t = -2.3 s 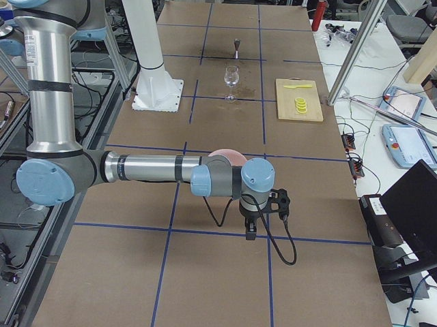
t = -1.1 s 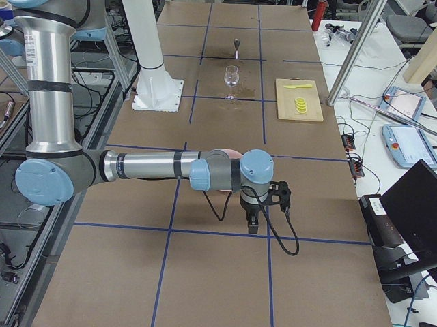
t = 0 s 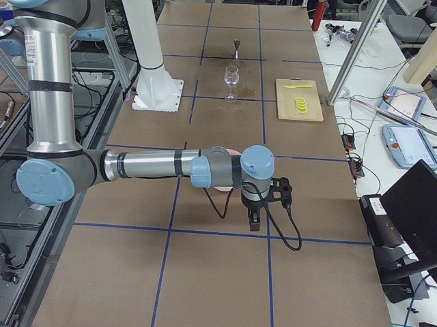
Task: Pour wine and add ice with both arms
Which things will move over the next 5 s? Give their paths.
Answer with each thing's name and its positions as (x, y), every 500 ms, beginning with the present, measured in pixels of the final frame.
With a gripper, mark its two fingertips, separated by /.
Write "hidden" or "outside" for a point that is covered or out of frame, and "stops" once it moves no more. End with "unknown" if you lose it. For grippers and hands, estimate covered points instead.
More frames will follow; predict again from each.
robot's left gripper: outside (247, 3)/(244, 7) (234, 15)/(233, 19) (225, 28)/(225, 32) (222, 32)/(222, 38) (223, 36)/(224, 43) (226, 42)/(227, 50) (227, 45)/(229, 52) (230, 46)/(231, 53) (234, 44)/(236, 51) (236, 47)/(237, 54)
robot's right gripper: (251, 202)/(253, 226) (253, 198)/(255, 222) (252, 196)/(255, 220) (254, 189)/(254, 213) (254, 172)/(252, 194) (245, 160)/(242, 181) (242, 157)/(238, 177) (240, 154)/(235, 174) stops

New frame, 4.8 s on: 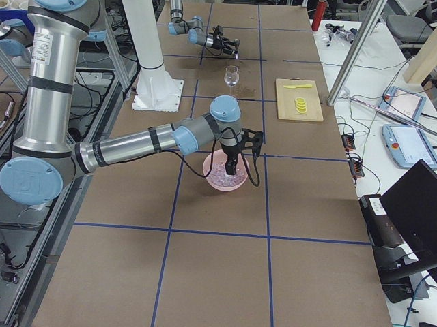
steel jigger: (237, 48) (237, 48) (237, 48) (237, 48) (239, 45) (242, 40) (245, 37) (247, 33) (250, 30) (249, 33) (249, 36)
robot's left gripper: (235, 47)/(237, 54) (236, 47)/(238, 54) (238, 48)/(239, 53) (238, 47)/(240, 51) (240, 47)/(240, 49) (243, 42)/(244, 44) (248, 36)/(248, 37) (250, 32)/(250, 33) (254, 31)/(253, 33) (255, 34)/(255, 36) (254, 39)/(253, 41)

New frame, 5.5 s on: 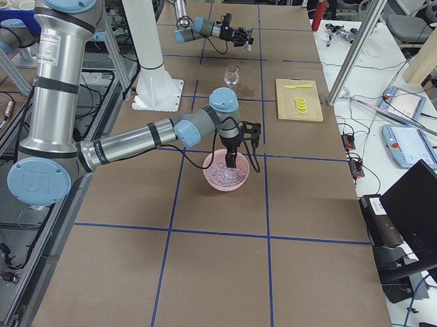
steel jigger: (249, 39) (245, 42) (241, 46) (238, 48) (236, 49) stops
robot's left gripper: (253, 40)/(252, 43) (248, 44)/(247, 46) (243, 49)/(242, 51) (242, 51)/(241, 53) (238, 52)/(237, 55) (238, 54)/(237, 57) (239, 53)/(237, 57) (240, 52)/(238, 56) stops

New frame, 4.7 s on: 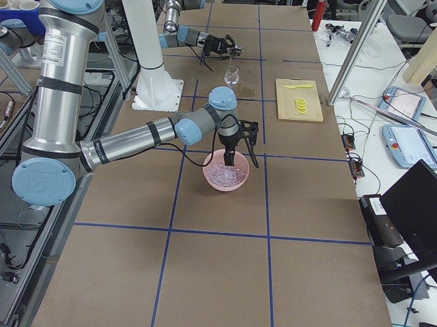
steel jigger: (234, 50) (235, 50) (235, 49) (235, 49) (236, 48) (237, 45) (239, 41) (243, 39) (246, 38) stops
robot's left gripper: (241, 51)/(239, 55) (241, 49)/(240, 52) (242, 47)/(241, 50) (242, 46)/(241, 50) (242, 45)/(241, 49) (242, 45)/(241, 49) (244, 43)/(243, 46) (248, 40)/(247, 44) (255, 37)/(254, 40) stops

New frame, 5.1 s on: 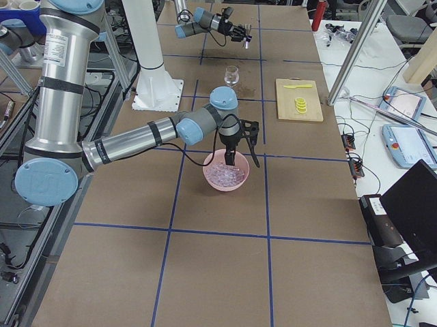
steel jigger: (247, 36) (250, 30) (253, 24) (255, 21) (256, 19) stops
clear ice cube: (231, 173) (231, 173) (231, 173) (231, 173) (231, 173) (231, 173) (231, 173) (231, 173) (231, 173) (231, 171) (231, 164)
robot's left gripper: (251, 38)/(250, 40) (255, 32)/(254, 34) (257, 24)/(257, 27) (259, 22)/(258, 24) stops
robot's right gripper: (235, 146)/(232, 164) (233, 147)/(231, 165) (232, 149)/(231, 166) (231, 156)/(231, 173) (229, 161)/(228, 177) (226, 164)/(226, 179) (225, 166)/(225, 179) (225, 168)/(225, 179) (225, 169)/(225, 178) (225, 171)/(225, 174) (226, 162)/(226, 166)

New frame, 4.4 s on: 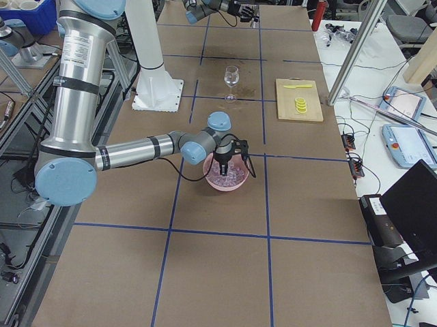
steel jigger: (254, 16) (254, 17) (254, 18) (255, 20) (252, 25) (247, 30) (242, 35) (237, 39) (231, 44) stops
clear ice cube: (231, 173) (231, 165) (232, 157) (234, 148) (237, 137) (241, 127) (243, 121) (246, 114) (248, 108) (249, 106) (249, 104)
robot's left gripper: (258, 18)/(257, 21) (258, 19)/(257, 21) (258, 20)/(257, 22) (258, 22)/(258, 24) (255, 27)/(255, 28) (248, 34)/(248, 36) (241, 39)/(240, 40) (236, 42)/(236, 43) (235, 44)/(234, 46) stops
robot's right gripper: (225, 171)/(225, 175) (226, 164)/(226, 168) (229, 155)/(229, 159) (231, 145)/(231, 149) (236, 133)/(235, 137) (239, 126)/(238, 130) (240, 122)/(240, 126) (244, 112)/(243, 116) (245, 107)/(245, 111) (246, 104)/(246, 108) (246, 103)/(246, 107)

